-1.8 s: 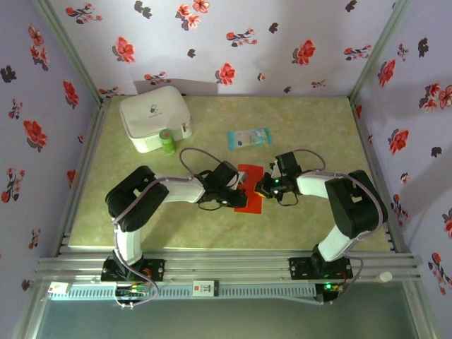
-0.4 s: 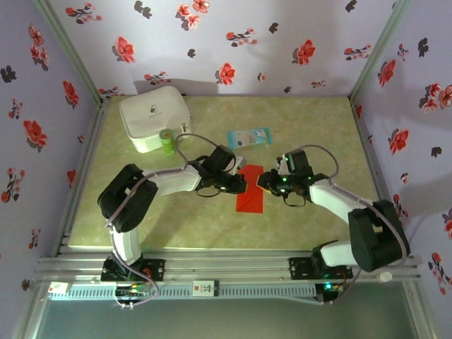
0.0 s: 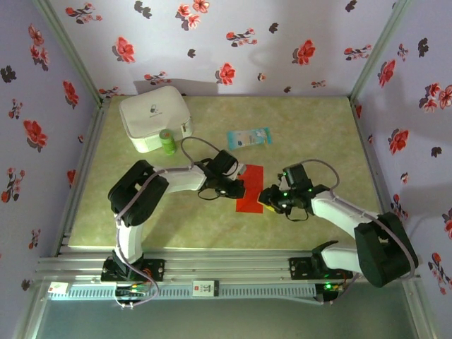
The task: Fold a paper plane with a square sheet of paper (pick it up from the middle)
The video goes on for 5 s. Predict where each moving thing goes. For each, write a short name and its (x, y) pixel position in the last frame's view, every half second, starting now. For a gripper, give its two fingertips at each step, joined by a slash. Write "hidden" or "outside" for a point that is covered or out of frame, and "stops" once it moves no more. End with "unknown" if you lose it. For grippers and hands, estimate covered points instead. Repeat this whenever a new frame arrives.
red sheet of paper: (249, 189) (249, 189) (249, 188) (249, 188) (248, 188) (247, 188) (245, 189) (245, 189) (285, 179) (268, 182) (250, 184)
robot's left gripper: (243, 195)/(243, 195) (242, 197)/(243, 197) (243, 197)/(243, 197) (242, 197)/(243, 197) (242, 197)/(242, 197) (241, 198)/(241, 198) (241, 197)/(241, 197) (237, 190)/(238, 190) (210, 178)/(213, 177) (187, 175)/(190, 174) (181, 178)/(186, 177)
robot's right gripper: (259, 201)/(265, 204) (258, 207)/(264, 211) (257, 206)/(263, 210) (253, 194)/(259, 199) (254, 187)/(259, 192) (255, 185)/(258, 188) (256, 185)/(257, 186) (258, 183)/(258, 183) (289, 169)/(289, 169) (262, 175)/(262, 175) (226, 184)/(235, 182)

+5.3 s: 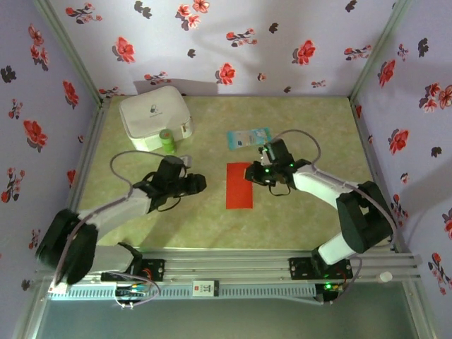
robot's left gripper: (198, 183)/(205, 182) (220, 186)/(227, 185) (222, 188)/(228, 185) (225, 187)/(230, 185) (227, 189)/(231, 188) stops
robot's right gripper: (246, 176)/(249, 178) (247, 181)/(247, 181) (249, 186)/(249, 186) (249, 186)/(249, 186) (249, 186)/(249, 186) (248, 185)/(249, 186) (243, 183)/(248, 186) (237, 209)/(247, 199) (231, 211)/(239, 200) (234, 207)/(239, 201) (235, 205)/(238, 201)

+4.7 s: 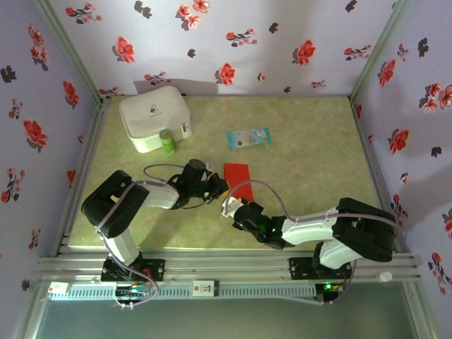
red sheet of paper: (239, 186) (239, 186) (239, 186) (238, 186) (232, 189) (230, 191) stops
robot's left gripper: (230, 188)/(230, 188) (230, 188)/(230, 188) (231, 188)/(231, 188) (219, 182)/(224, 179) (217, 167)/(221, 165) (231, 174)/(232, 174) (229, 183)/(230, 182) stops
robot's right gripper: (235, 206)/(238, 201) (236, 205)/(238, 201) (237, 202)/(237, 202) (238, 203)/(238, 202) (224, 209)/(224, 209) (225, 211)/(225, 211) (228, 209)/(228, 209) (236, 201)/(236, 201) stops

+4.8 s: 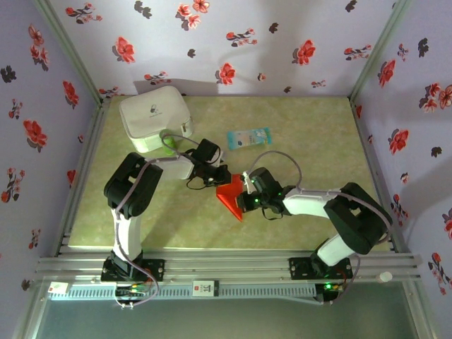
robot's left gripper: (230, 182)/(231, 182) (230, 182)/(231, 182) (230, 182)/(231, 182) (229, 182)/(231, 182) (225, 174)/(228, 174) (230, 193)/(230, 193) (232, 195)/(232, 195) (231, 198)/(231, 198) stops
robot's right gripper: (238, 201)/(239, 201) (239, 201)/(239, 201) (239, 201)/(239, 201) (239, 202)/(239, 202) (239, 201)/(239, 201) (239, 201)/(239, 201) (239, 201)/(239, 201) (239, 201)/(239, 201) (239, 201)/(239, 201) (238, 189)/(243, 189) (230, 208)/(230, 208)

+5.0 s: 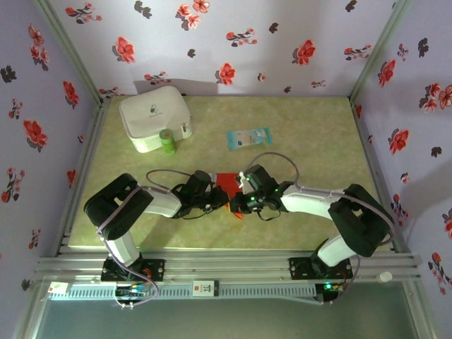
robot's left gripper: (230, 200)/(230, 200) (230, 200)/(230, 200) (230, 200)/(230, 200) (230, 200)/(230, 200) (230, 200)/(230, 200) (230, 200)/(230, 200) (230, 197)/(230, 197) (232, 202)/(232, 202) (222, 194)/(222, 194) (212, 189)/(212, 189) (223, 193)/(223, 193)
robot's right gripper: (230, 208)/(231, 208) (231, 210)/(231, 210) (234, 215)/(235, 215) (239, 221)/(239, 221) (235, 206)/(236, 206) (232, 209)/(233, 209) (234, 211)/(234, 211) stops

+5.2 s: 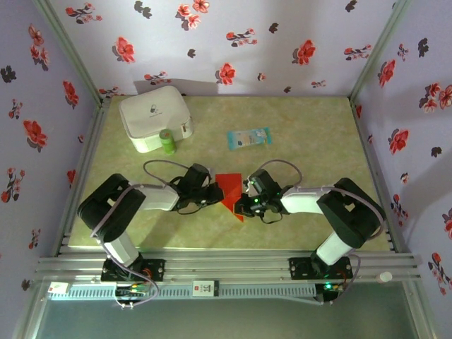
robot's left gripper: (224, 196)/(224, 196) (223, 197)/(223, 197) (223, 197)/(223, 197) (223, 197)/(223, 197) (223, 197)/(223, 197) (224, 196)/(224, 196) (215, 188)/(222, 186) (210, 190)/(216, 186) (211, 191)/(217, 188) (212, 192)/(218, 189) (215, 189)/(221, 184)
robot's right gripper: (236, 211)/(236, 211) (228, 201)/(228, 201) (232, 209)/(232, 209) (228, 204)/(229, 204) (239, 218)/(240, 218) (247, 212)/(251, 212) (243, 201)/(250, 203) (241, 197)/(245, 198) (239, 194)/(242, 195) stops

